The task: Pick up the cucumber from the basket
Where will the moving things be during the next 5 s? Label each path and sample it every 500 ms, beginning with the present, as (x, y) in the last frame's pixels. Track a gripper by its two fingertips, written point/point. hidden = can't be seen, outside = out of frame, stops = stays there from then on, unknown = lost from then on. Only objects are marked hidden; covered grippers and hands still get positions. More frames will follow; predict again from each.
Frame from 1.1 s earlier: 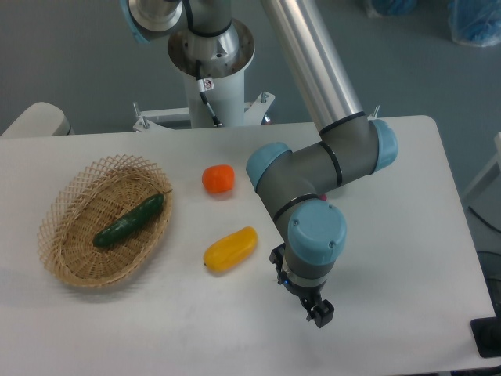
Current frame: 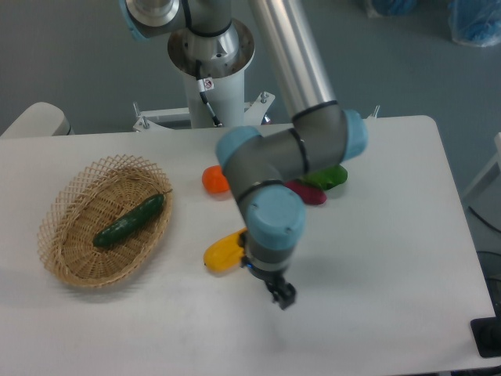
dark green cucumber: (129, 221) (129, 221) (129, 221) (129, 221) (128, 221) (125, 222) (123, 223) (149, 232) (206, 249) (251, 262) (280, 272)
gripper: (279, 299)/(253, 261) (205, 273)/(183, 237) (153, 254)/(133, 218) (122, 244)/(102, 212) (124, 243)/(111, 222) (118, 236)/(113, 229) (110, 237)/(106, 231) (135, 248)/(130, 242) (200, 264)/(194, 258) (257, 285)/(251, 278) (299, 299)/(292, 291)

